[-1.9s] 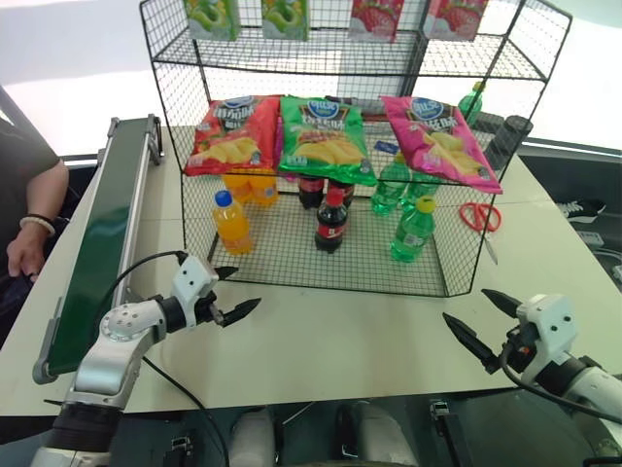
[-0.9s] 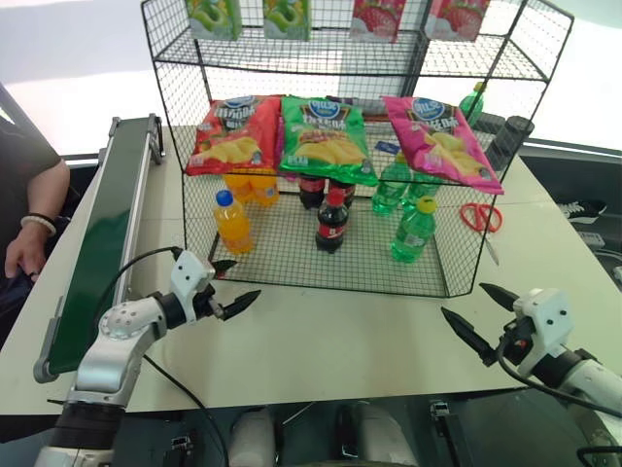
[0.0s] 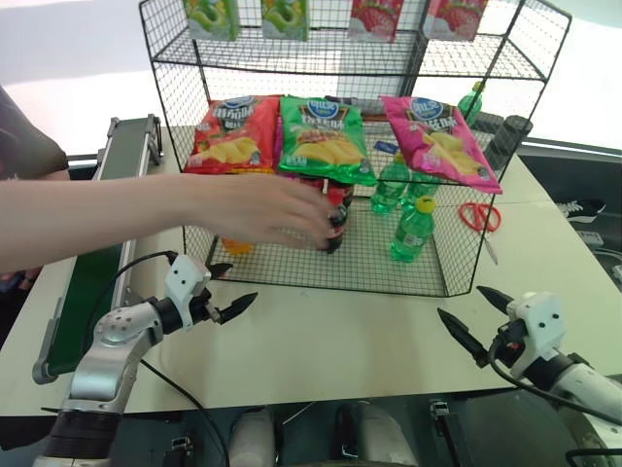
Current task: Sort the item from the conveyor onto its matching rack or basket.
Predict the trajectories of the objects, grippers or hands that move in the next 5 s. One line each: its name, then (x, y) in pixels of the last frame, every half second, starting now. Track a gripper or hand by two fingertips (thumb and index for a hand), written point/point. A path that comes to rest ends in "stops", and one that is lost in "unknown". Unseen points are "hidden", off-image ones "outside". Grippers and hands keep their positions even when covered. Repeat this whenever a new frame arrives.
green soda bottle with yellow cap: (412, 231) (412, 231) (380, 247) (100, 136) (72, 97) (106, 102) (107, 112) (102, 122) (96, 136) (92, 151) (86, 169)
left gripper: (233, 265)/(259, 292) (233, 263)/(259, 291) (232, 263)/(258, 289) (233, 265)/(258, 292) (191, 242)/(226, 261) (109, 255)/(153, 255) (90, 258)/(136, 253) (86, 261)/(130, 257) (64, 270)/(111, 259) (60, 264)/(108, 252) (59, 265)/(107, 253)
right gripper: (436, 307)/(476, 286) (435, 304)/(475, 281) (432, 304)/(472, 281) (429, 301)/(468, 280) (421, 297)/(457, 272) (399, 292)/(432, 266) (353, 294)/(382, 261) (310, 296)/(335, 256) (306, 296)/(331, 257) stops
hand on the left: (5, 289)/(23, 286) outside (22, 279)/(37, 275) (10, 285)/(31, 283) (5, 289)/(29, 287) (10, 281)/(29, 285) (7, 278)/(25, 288) (8, 276)/(25, 284) (10, 273)/(27, 279) stops
hand on the right: (313, 245)/(336, 232) (416, 252)/(439, 243) (389, 236)/(409, 227) (73, 90)/(91, 85) (47, 67)/(61, 61) (88, 75)/(100, 73) outside outside outside outside outside

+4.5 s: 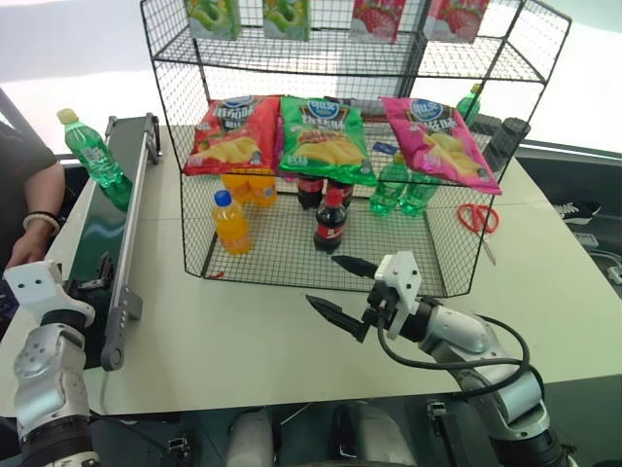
green soda bottle with yellow cap: (92, 151) (86, 169) (79, 188) (71, 207) (60, 232) (72, 251) (176, 253) (279, 255) (346, 261) (347, 263) (357, 258)
left gripper: (60, 264)/(108, 252) (59, 265)/(107, 253) (58, 266)/(106, 255) (56, 267)/(105, 256) (53, 262)/(98, 251) (73, 259)/(112, 252) (179, 258)/(203, 269) (284, 257)/(294, 285) (352, 260)/(351, 300) (353, 259)/(353, 301) (344, 252)/(353, 302)
right gripper: (305, 295)/(330, 257) (305, 294)/(330, 256) (305, 293)/(330, 256) (305, 293)/(330, 256) (304, 293)/(329, 256) (303, 293)/(330, 254) (310, 287)/(335, 248) (316, 282)/(340, 241) (319, 279)/(345, 240) (321, 278)/(346, 241) (332, 266)/(359, 240)

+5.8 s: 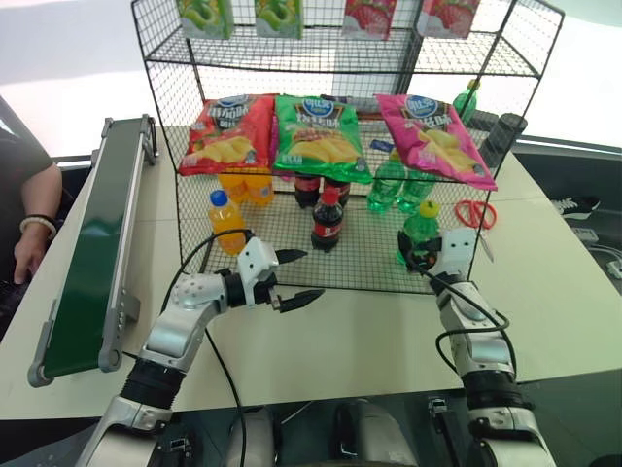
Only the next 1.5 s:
left gripper: (308, 253)/(326, 290) (309, 251)/(326, 289) (303, 248)/(321, 286) (279, 246)/(297, 279)
right gripper: (399, 231)/(434, 228) (397, 231)/(434, 227) (410, 256)/(450, 242) (439, 294)/(480, 269)

